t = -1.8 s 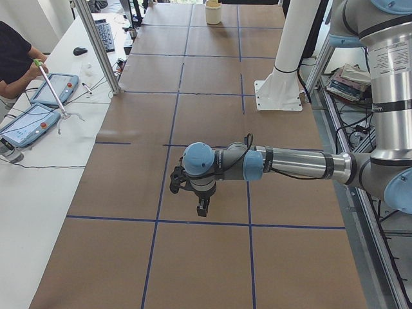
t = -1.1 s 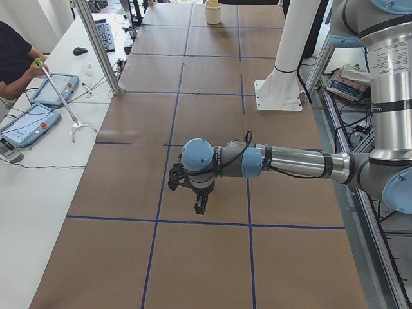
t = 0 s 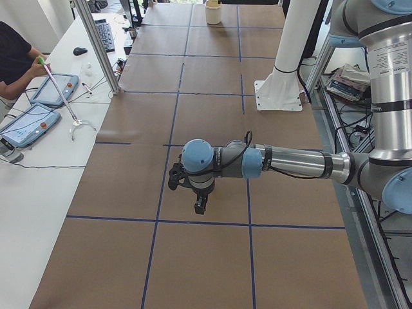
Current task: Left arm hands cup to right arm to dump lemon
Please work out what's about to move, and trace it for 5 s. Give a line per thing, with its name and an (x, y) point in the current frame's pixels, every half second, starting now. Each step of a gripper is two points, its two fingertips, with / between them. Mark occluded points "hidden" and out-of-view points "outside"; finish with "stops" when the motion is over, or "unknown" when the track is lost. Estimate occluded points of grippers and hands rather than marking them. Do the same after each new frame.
white cup with handle: hidden (204, 176) (204, 176) (204, 176) (204, 176) (204, 176) (196, 148) (190, 120) (189, 101) (188, 82) (190, 67)
robot's left gripper: (203, 209)/(208, 187) (201, 205)/(206, 183) (201, 191)/(204, 171) (200, 185)/(201, 167) (201, 186)/(203, 170) (202, 181)/(202, 174) (197, 155)/(197, 155) (192, 113)/(192, 113) (193, 88)/(193, 87) (186, 77)/(186, 77) (192, 67)/(191, 67)
robot's right gripper: (220, 5)/(220, 1) (220, 5)/(220, 1) (220, 5)/(220, 1) (220, 6)/(220, 3) (220, 6)/(220, 3) (220, 6)/(219, 3) (218, 8)/(216, 6) (208, 15)/(204, 13) (196, 28)/(190, 24) (200, 44)/(193, 38) (210, 56)/(203, 49)

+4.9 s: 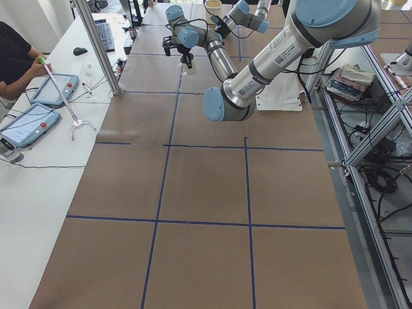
white cup with handle: (189, 68) (194, 64) (199, 61) (201, 59) (203, 57) (204, 55) (203, 50) (201, 43) (199, 36) hidden hidden
robot's left gripper: (191, 68)/(191, 67) (197, 63)/(197, 62) (201, 61)/(201, 61) (203, 60)/(203, 59) (206, 58)/(206, 57) (208, 56)/(208, 55) (210, 55)/(208, 46) (210, 51)/(208, 38) (211, 56)/(208, 43) (208, 58)/(206, 45) (209, 58)/(206, 45)
robot's right gripper: (209, 55)/(202, 48) (212, 60)/(205, 53) (210, 60)/(203, 53) (210, 60)/(203, 52) (208, 59)/(201, 51) (207, 60)/(201, 52) (205, 61)/(199, 54) (201, 56)/(197, 48) (197, 41)/(196, 34) (200, 29)/(200, 23) (198, 20)/(199, 16)

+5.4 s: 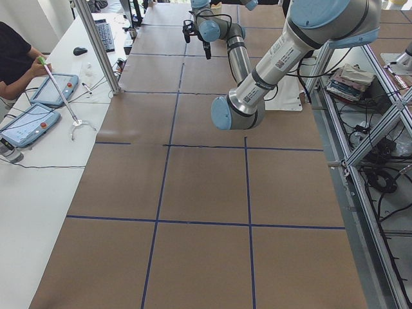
robot's right gripper: (199, 13)/(200, 10) (205, 7)/(208, 8) outside/(213, 5) outside/(213, 2) outside outside outside outside outside outside (173, 6)/(179, 15)

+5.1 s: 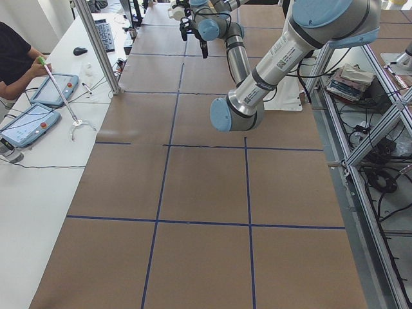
white cup with handle: (178, 12) (181, 26) (186, 40) (199, 52) (201, 53) stops
robot's left gripper: (205, 58)/(203, 45) (202, 58)/(200, 44) (198, 56)/(196, 43) (198, 53)/(194, 41) (199, 54)/(195, 42) (203, 56)/(200, 45) (205, 55)/(203, 47) (205, 55)/(203, 49) (205, 55)/(204, 50) (204, 53)/(204, 53) (205, 51)/(205, 51)
robot's right gripper: (172, 10)/(178, 18) (175, 29)/(179, 33) (185, 46)/(187, 43) (197, 57)/(197, 51) (200, 58)/(200, 50) (200, 58)/(199, 49) (200, 59)/(199, 49) (201, 59)/(199, 49) (201, 59)/(200, 49) stops

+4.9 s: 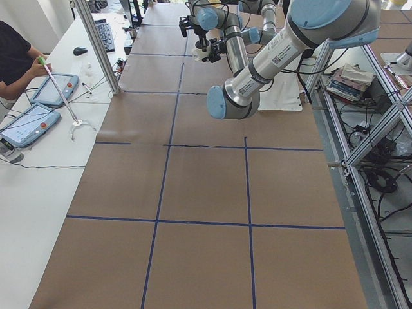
white cup with handle: (202, 54) (199, 56) (197, 62) (194, 104) (192, 146) (193, 162) (195, 171) (198, 172) (201, 174) (204, 178) (204, 178)
robot's left gripper: (205, 51)/(205, 51) (198, 45)/(198, 44) (200, 61)/(200, 61) (202, 101)/(202, 100) (191, 145)/(192, 145) (190, 173)/(190, 173) (193, 175)/(193, 174) (196, 174)/(196, 173) (199, 176)/(199, 176) (199, 180)/(202, 172) (191, 176)/(197, 157)
robot's right gripper: (202, 61)/(201, 50) (205, 66)/(203, 55) (202, 65)/(200, 55) (197, 48)/(194, 39) (189, 29)/(186, 22) (190, 14)/(187, 7) (192, 9)/(189, 2) (192, 8)/(189, 1) (192, 8)/(189, 1) (193, 8)/(190, 1) (202, 5)/outside

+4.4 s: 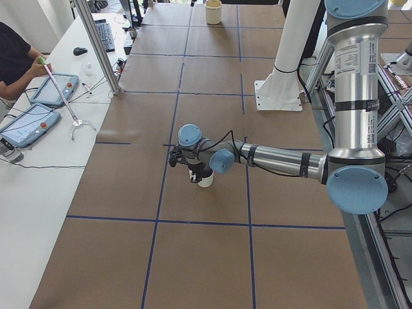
robot's left gripper: (200, 181)/(202, 175) (192, 175)/(198, 157) (188, 192)/(196, 172) (206, 214)/(211, 192) (209, 214)/(213, 191) (210, 214)/(213, 191) (209, 214)/(213, 191) (209, 212)/(211, 189) (208, 216)/(211, 193) (208, 217)/(213, 194) (209, 214)/(214, 191)
robot's right gripper: (192, 8)/(189, 1) (200, 5)/outside (213, 4)/outside (222, 4)/outside (224, 4)/outside (224, 5)/(222, 1) (223, 5)/(222, 0) (224, 8)/(223, 3) stops

